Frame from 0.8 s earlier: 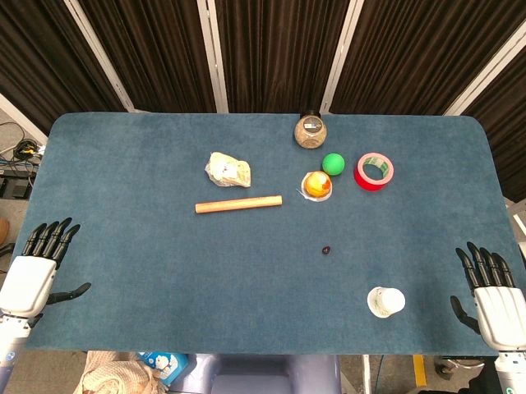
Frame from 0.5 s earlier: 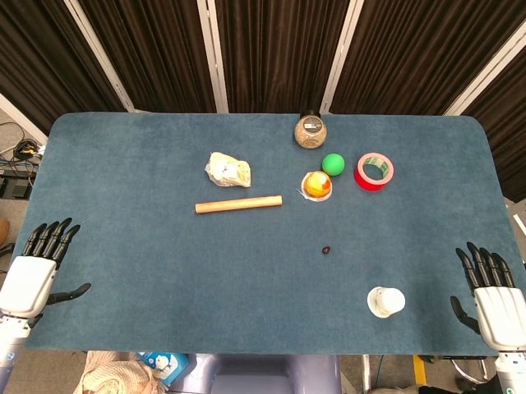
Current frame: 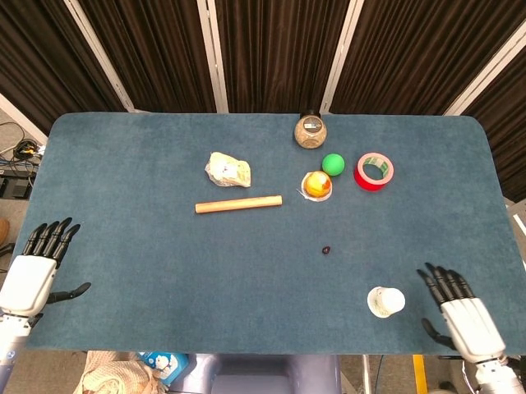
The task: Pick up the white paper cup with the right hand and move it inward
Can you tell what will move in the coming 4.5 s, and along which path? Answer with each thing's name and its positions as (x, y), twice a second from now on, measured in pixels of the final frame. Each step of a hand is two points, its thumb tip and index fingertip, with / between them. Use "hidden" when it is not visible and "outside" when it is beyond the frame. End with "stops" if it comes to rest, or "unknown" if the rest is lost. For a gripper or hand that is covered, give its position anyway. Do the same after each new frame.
white paper cup: (385, 302) (385, 302) (385, 302) (385, 303) (376, 299) (357, 266) (339, 256) (327, 252) (325, 248) (325, 248)
right robot hand: (424, 320)/(417, 271) (398, 325)/(386, 278) (386, 323)/(372, 278) (386, 316)/(378, 291) (379, 309)/(372, 287) (360, 277)/(356, 256) (343, 266)/(338, 246) (330, 262)/(326, 242) (334, 268)/(321, 229) (389, 272)/(383, 228)

